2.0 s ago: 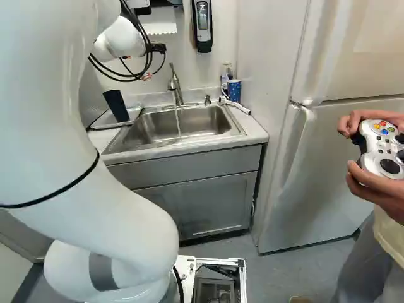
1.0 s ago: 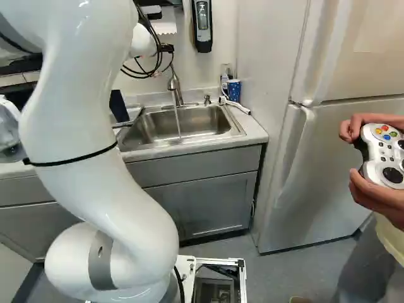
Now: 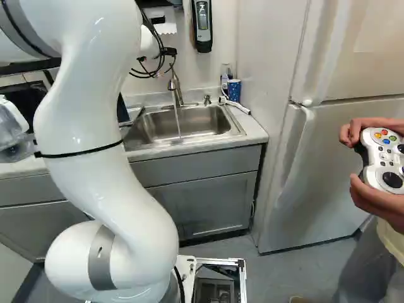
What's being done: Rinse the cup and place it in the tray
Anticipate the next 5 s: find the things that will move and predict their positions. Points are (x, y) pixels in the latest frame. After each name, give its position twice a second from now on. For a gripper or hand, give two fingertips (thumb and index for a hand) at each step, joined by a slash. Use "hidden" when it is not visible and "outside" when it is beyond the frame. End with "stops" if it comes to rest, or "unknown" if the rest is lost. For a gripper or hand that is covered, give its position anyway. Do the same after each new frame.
black robot gripper: (175, 56)/(173, 57) (174, 56)/(172, 58) (173, 57)/(171, 58) (173, 58)/(171, 59) (173, 59)/(171, 61) (174, 61)/(171, 62) (174, 62)/(171, 63) (174, 66)/(172, 67) (171, 64)/(169, 65) (168, 63)/(166, 64) (167, 66)/(165, 67)
human hand on the right: (403, 170)/(353, 175) (403, 172)/(353, 179) (403, 173)/(352, 183) (403, 172)/(353, 184) (403, 170)/(355, 181) (403, 169)/(356, 179) (403, 165)/(353, 175) (403, 163)/(353, 173) (403, 164)/(353, 174) stops

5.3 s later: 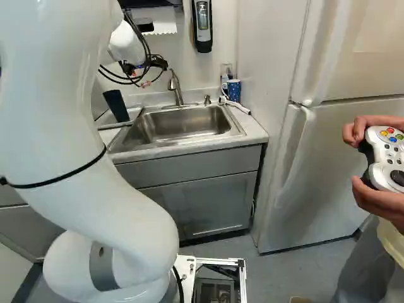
metal faucet handle: (173, 74) (173, 74) (173, 74) (173, 74) (173, 74) (173, 74) (174, 74) (176, 73) (181, 71) (192, 70) (199, 68)
black robot gripper: (167, 69)/(164, 70) (167, 78)/(164, 80) (170, 88)/(168, 89) (178, 94)/(176, 96) (182, 97)/(179, 98) stops
human hand on the left: (403, 140)/(355, 146) (403, 141)/(354, 148) (403, 144)/(354, 151) (403, 150)/(354, 156) (403, 159)/(356, 165) (403, 166)/(363, 173) (400, 165)/(360, 172) (390, 157)/(350, 165) (378, 147)/(342, 156) (377, 140)/(344, 150) (370, 133)/(345, 146)
human hand on the right: (403, 167)/(354, 177) (403, 170)/(353, 180) (403, 174)/(352, 183) (403, 179)/(354, 187) (403, 187)/(360, 193) (403, 193)/(369, 201) (403, 189)/(367, 199) (400, 177)/(356, 189) (391, 163)/(346, 178) (389, 157)/(346, 171) (387, 151)/(344, 165)

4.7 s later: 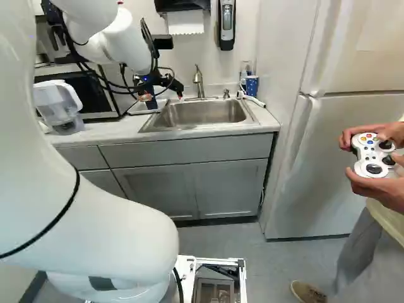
black robot gripper: (182, 97)/(179, 98) (182, 97)/(179, 98) (182, 97)/(179, 98) (182, 97)/(180, 98) (183, 98)/(180, 99) (184, 100)/(182, 102) (187, 106)/(185, 108) (190, 111)/(187, 114) (194, 121)/(193, 124) (197, 131)/(198, 135) (199, 139)/(200, 143)
human hand on the left: (380, 137)/(348, 149) (363, 130)/(343, 143) (348, 128)/(336, 137) (359, 155)/(349, 164) (371, 182)/(361, 191) (379, 200)/(370, 208) (383, 206)/(374, 208) (386, 211)/(378, 208) (389, 194)/(383, 190) (400, 202)/(391, 199) (402, 197)/(392, 194)
human hand on the right: (392, 155)/(348, 169) (384, 148)/(342, 162) (374, 140)/(335, 154) outside outside outside outside outside outside outside outside

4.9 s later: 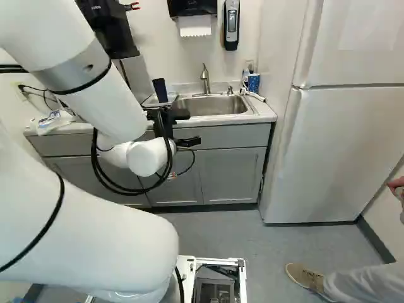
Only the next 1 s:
human hand on the left: (403, 197)/(395, 194) (394, 198)/(383, 194) (400, 196)/(394, 193)

